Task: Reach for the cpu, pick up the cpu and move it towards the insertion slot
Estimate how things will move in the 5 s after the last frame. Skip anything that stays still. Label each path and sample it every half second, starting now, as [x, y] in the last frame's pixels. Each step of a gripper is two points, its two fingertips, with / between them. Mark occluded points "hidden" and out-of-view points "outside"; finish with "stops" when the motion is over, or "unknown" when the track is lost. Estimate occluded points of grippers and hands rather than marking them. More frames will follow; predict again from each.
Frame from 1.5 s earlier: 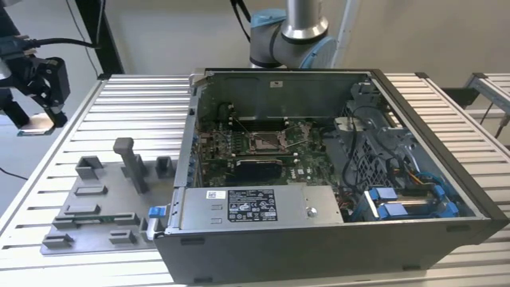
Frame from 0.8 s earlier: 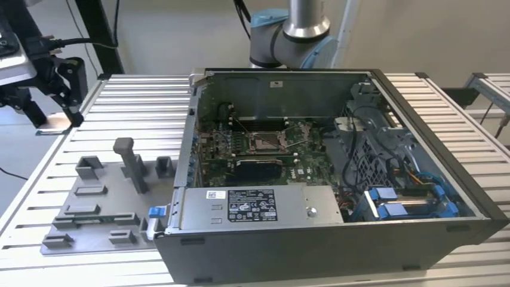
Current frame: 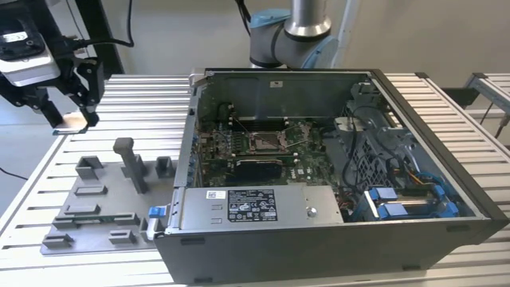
square metal-topped cpu: [72, 123] [82, 122] [92, 122] [103, 122] [117, 121] [131, 121] [144, 120] [158, 120] [171, 119] [185, 119] [200, 118]
gripper: [77, 122]/[77, 122] [86, 122]/[86, 122] [96, 122]/[96, 122] [107, 122]/[107, 122] [120, 122]/[120, 122] [133, 122]/[133, 122] [148, 122]/[148, 122] [161, 122]/[161, 122] [173, 122]/[173, 122] [186, 123]/[186, 123] [201, 123]/[201, 123]

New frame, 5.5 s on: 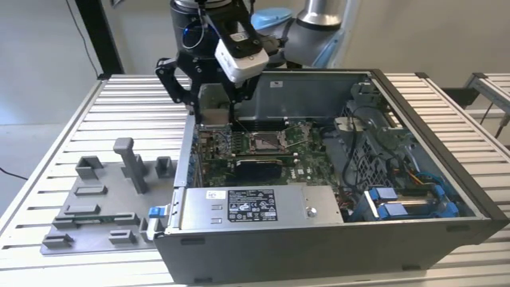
square metal-topped cpu: [214, 118] [229, 118] [243, 117] [256, 117] [266, 117] [275, 116] [285, 116] [288, 114] [287, 111] [285, 105] [282, 99]
gripper: [215, 123]/[215, 123] [229, 123]/[229, 123] [243, 123]/[243, 123] [256, 123]/[256, 123] [270, 123]/[270, 123] [283, 123]/[283, 123] [285, 123]/[285, 123] [285, 123]/[285, 123] [284, 118]/[284, 118] [282, 111]/[282, 111] [280, 104]/[280, 104]

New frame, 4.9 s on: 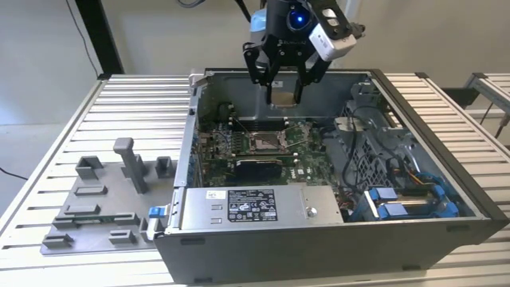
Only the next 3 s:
square metal-topped cpu: [283, 100] [280, 94] [277, 89] [276, 85] [274, 81] stops
gripper: [281, 105]/[281, 105] [278, 99]/[278, 99] [276, 94]/[276, 94] [274, 89]/[274, 89] [272, 86]/[272, 86] [271, 82]/[271, 82] [271, 81]/[271, 81]

